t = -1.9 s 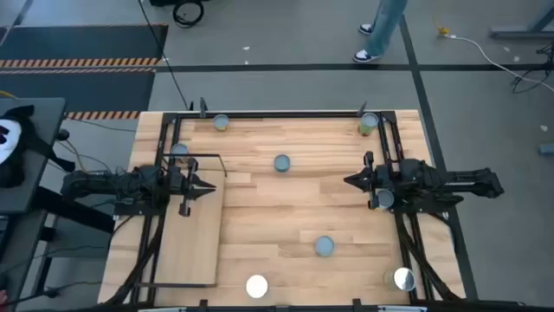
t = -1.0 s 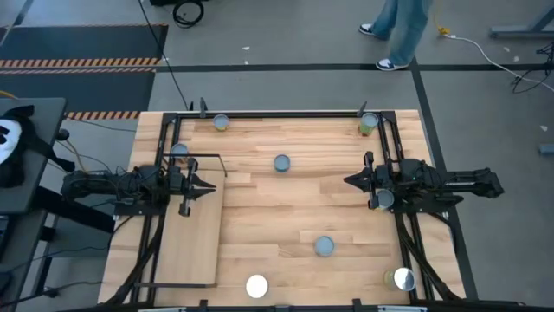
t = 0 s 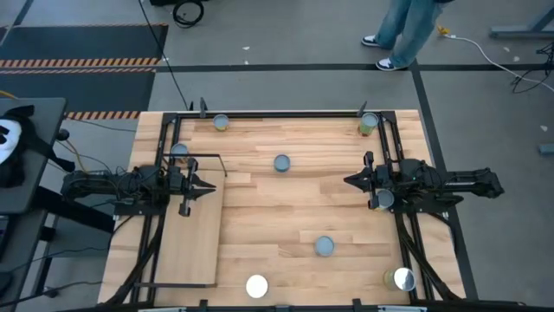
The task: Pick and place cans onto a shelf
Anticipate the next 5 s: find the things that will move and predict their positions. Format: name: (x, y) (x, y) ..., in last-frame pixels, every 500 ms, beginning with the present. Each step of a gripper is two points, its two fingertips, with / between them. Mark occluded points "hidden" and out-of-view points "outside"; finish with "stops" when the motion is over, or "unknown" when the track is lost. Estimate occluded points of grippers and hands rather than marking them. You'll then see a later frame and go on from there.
short silver can: (282, 163) (282, 163) (282, 163) (282, 163) (282, 163) (282, 163) (282, 163) (282, 163) (282, 163) (281, 163) (276, 173)
robot's left gripper: (216, 187)/(216, 190) (216, 187)/(216, 190) (216, 187)/(216, 190) (216, 187)/(216, 190) (216, 187)/(216, 190) (216, 187)/(216, 190) (216, 187)/(216, 190) (216, 187)/(216, 190) (216, 180)/(216, 183) (207, 171)/(206, 173) (193, 157)/(191, 159)
robot's right gripper: (344, 180)/(343, 179) (344, 180)/(343, 179) (344, 180)/(343, 179) (347, 170)/(347, 169) (348, 155)/(348, 155) (333, 164)/(333, 159) (307, 180)/(310, 162) (285, 174)/(290, 155) (279, 170)/(284, 153) (275, 168)/(280, 153) (272, 178)/(274, 164)

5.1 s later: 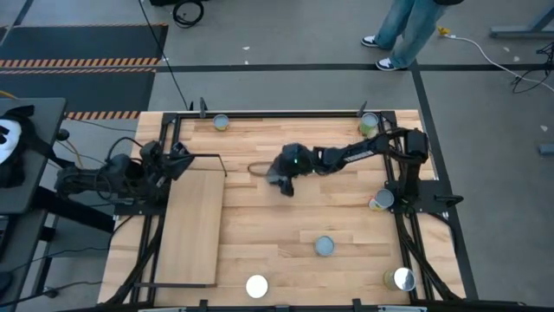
short silver can: (274, 175) (258, 204) (256, 204) (255, 204) (255, 204) (255, 204) (256, 206) (216, 203) (192, 187) (184, 183) (184, 185)
robot's left gripper: (196, 157)/(194, 159) (233, 162)/(233, 166) (225, 159)/(226, 174) (238, 174)/(240, 191) (251, 190)/(252, 210) (252, 187)/(256, 197) (256, 201)/(256, 202) (212, 192)/(212, 192) (182, 179)/(182, 179) (177, 175)/(177, 175) (179, 176)/(179, 177)
robot's right gripper: (269, 184)/(270, 170) (252, 211)/(254, 195) (263, 207)/(264, 187) (303, 183)/(308, 163) (315, 180)/(320, 159) (318, 187)/(322, 166) stops

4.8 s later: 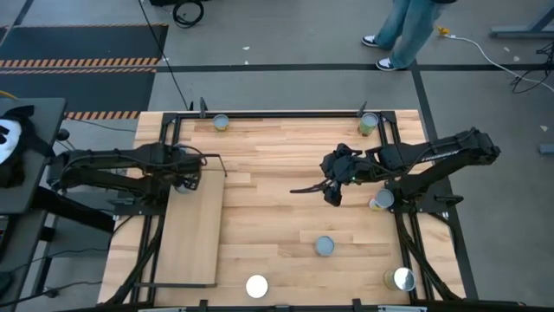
robot's left gripper: (179, 180)/(179, 180) (176, 179)/(177, 179) (175, 181)/(181, 182) (191, 171)/(197, 172) (224, 128)/(229, 128) (225, 113)/(231, 114) (222, 114)/(234, 117) (235, 123)/(243, 127) (231, 127)/(240, 131) (230, 128)/(239, 132) (233, 137)/(242, 141)
robot's right gripper: (314, 186)/(320, 167) (315, 188)/(320, 169) (316, 192)/(320, 172) (321, 184)/(324, 164) (328, 173)/(330, 153) (338, 167)/(339, 147) (325, 150)/(330, 133) (318, 141)/(325, 125) (321, 138)/(328, 121) (318, 131)/(325, 114) (312, 121)/(320, 104)

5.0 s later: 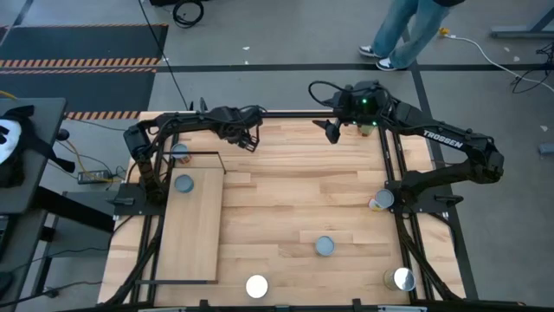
tall can with shiny lid: (256, 286) (256, 286) (256, 286) (256, 286) (256, 286) (257, 284) (257, 276) (255, 271) stops
robot's left gripper: (233, 137)/(242, 141) (226, 143)/(234, 146) (223, 137)/(233, 141) (227, 136)/(237, 139) (228, 129)/(240, 132) (225, 120)/(235, 122) (227, 120)/(236, 120) (227, 123)/(235, 121) (223, 119)/(231, 118) (226, 127)/(233, 127) (233, 125)/(234, 125)

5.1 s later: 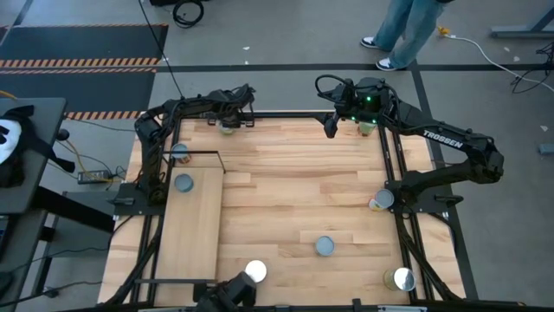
small can with yellow label: (225, 127) (232, 123) hidden (224, 173) (221, 175) (216, 178) (211, 182) stops
robot's left gripper: (235, 125)/(235, 125) (241, 120)/(241, 120) (252, 121)/(252, 121) (242, 162)/(242, 162) (210, 196)/(210, 196) (215, 187)/(216, 188) (214, 179)/(215, 180) (215, 183)/(218, 184) (229, 182)/(236, 187) (242, 225)/(245, 235) (251, 256)/(255, 270)
robot's right gripper: (309, 113)/(317, 95) (309, 113)/(317, 95) (308, 110)/(317, 96) (307, 110)/(315, 95) (316, 128)/(321, 111) (319, 136)/(323, 118) (320, 140)/(325, 122) (322, 142)/(328, 125) (325, 162)/(328, 144) (312, 213)/(316, 194) (311, 244)/(317, 226)

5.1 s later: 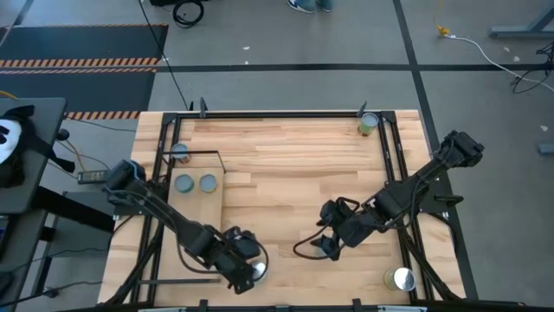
tall can with shiny lid: (255, 271) (257, 266) (251, 256) (216, 230) (181, 203) (179, 209) stops
robot's left gripper: (252, 256)/(256, 269) (255, 257)/(257, 264) (256, 251)/(256, 251) (203, 213)/(203, 213) (175, 196)/(175, 196) (172, 198)/(172, 198) (168, 197)/(168, 197) (167, 194)/(171, 199) (201, 177)/(205, 186) (222, 178)/(227, 194) (234, 183)/(238, 201)
robot's right gripper: (311, 243)/(317, 225) (309, 244)/(314, 226) (312, 238)/(315, 219) (306, 210)/(309, 191) (307, 217)/(311, 198) (308, 219)/(313, 201) (308, 219)/(313, 201) (316, 225)/(321, 208) (353, 276)/(357, 254) (394, 302)/(398, 274) (385, 289)/(390, 262)

